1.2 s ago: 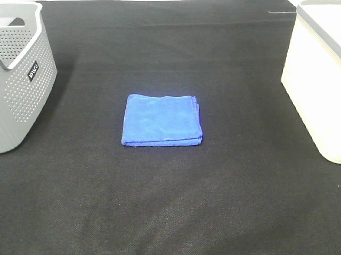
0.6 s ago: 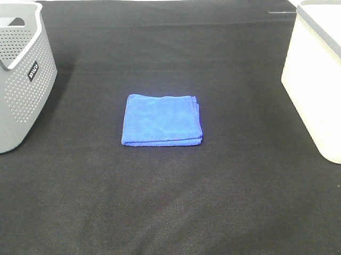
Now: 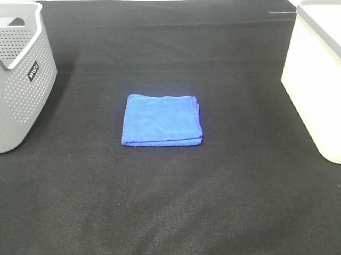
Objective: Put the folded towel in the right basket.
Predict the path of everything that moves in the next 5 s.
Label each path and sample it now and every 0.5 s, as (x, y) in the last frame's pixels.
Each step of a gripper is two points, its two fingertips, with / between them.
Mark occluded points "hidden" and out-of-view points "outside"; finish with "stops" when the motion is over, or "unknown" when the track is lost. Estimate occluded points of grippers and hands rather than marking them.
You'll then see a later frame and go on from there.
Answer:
folded blue towel: (162, 121) (162, 121) (162, 121) (162, 121) (162, 121) (162, 121) (162, 121) (162, 121) (162, 121) (158, 121) (155, 121)
black robot gripper: outside outside outside outside outside outside outside (265, 58)/(309, 81) (197, 73)/(233, 90) (179, 91)/(206, 104) (161, 110)/(179, 118)

